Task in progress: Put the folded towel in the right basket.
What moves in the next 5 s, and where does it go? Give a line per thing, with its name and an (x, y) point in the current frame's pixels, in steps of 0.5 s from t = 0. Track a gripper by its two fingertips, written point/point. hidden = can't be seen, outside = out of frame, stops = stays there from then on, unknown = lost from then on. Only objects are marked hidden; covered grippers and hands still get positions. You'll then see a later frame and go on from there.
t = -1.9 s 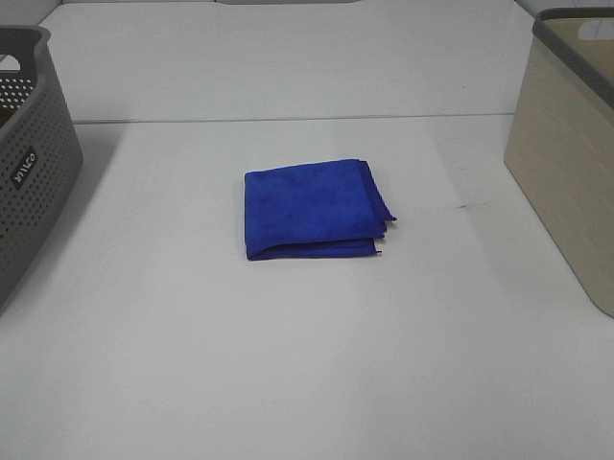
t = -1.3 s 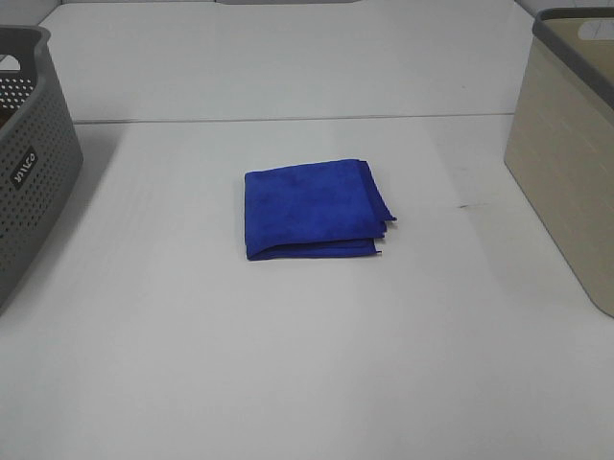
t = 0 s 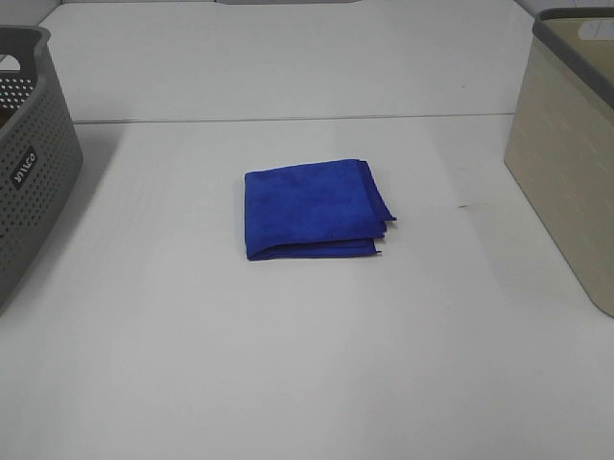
folded blue towel: (313, 209) (313, 209) (313, 209) (313, 209) (313, 209) (313, 209) (313, 209) (313, 209) (307, 211) (223, 222) (214, 221)
black robot gripper: outside outside outside outside outside (488, 60)/(563, 106) (400, 117)/(463, 152) (367, 167)/(421, 199) (315, 185)/(365, 211) (244, 220)/(264, 226) (234, 204)/(246, 207)

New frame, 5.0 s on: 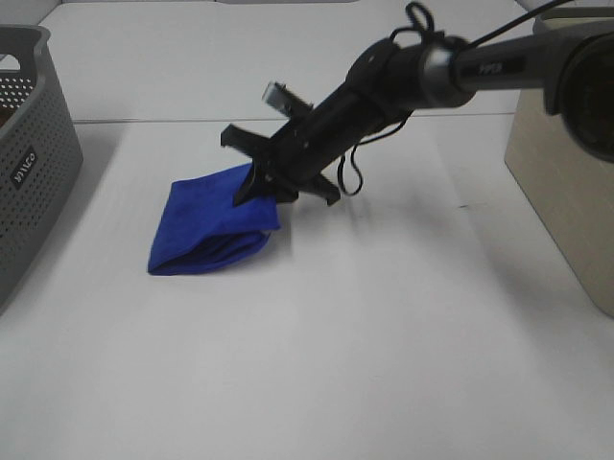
folded blue towel: (214, 221) (357, 107) (498, 89) (611, 75) hidden hidden hidden hidden hidden hidden hidden
black robot gripper: (234, 204)/(246, 207) (280, 84)/(290, 88) outside outside outside outside outside outside outside outside outside

